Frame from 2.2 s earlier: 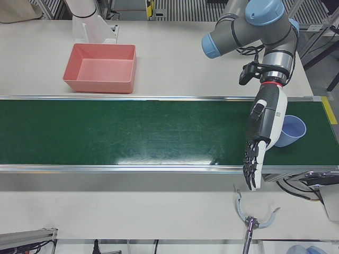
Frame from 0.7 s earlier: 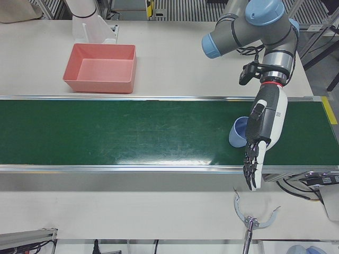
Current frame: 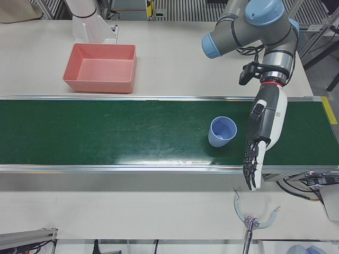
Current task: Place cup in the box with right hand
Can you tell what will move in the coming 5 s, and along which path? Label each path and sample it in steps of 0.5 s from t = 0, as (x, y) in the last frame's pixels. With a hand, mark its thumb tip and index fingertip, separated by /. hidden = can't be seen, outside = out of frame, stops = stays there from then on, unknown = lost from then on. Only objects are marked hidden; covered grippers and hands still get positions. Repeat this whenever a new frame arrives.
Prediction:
blue plastic cup: (222, 132) (206, 132) (189, 131) (173, 131) (155, 131) (138, 131) (123, 131) (107, 131) (88, 131) (70, 131) (52, 131)

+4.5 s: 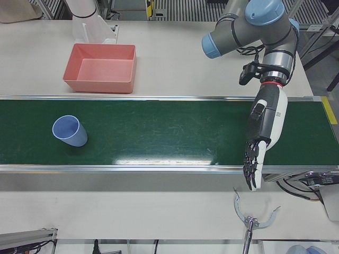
blue plastic cup: (70, 131) (52, 131) (34, 131) (17, 131) (10, 131) (2, 131) hidden hidden hidden hidden hidden

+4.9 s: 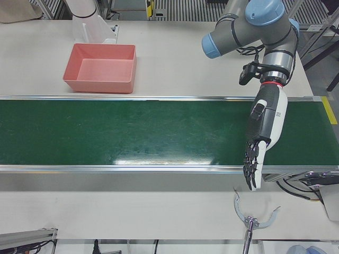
blue plastic cup: hidden hidden hidden hidden hidden hidden hidden (60, 39) (75, 59) (90, 76) (104, 78)
left robot hand: outside outside outside outside outside outside outside (58, 20)/(71, 51) (45, 21)/(64, 54) (35, 22)/(58, 57) outside

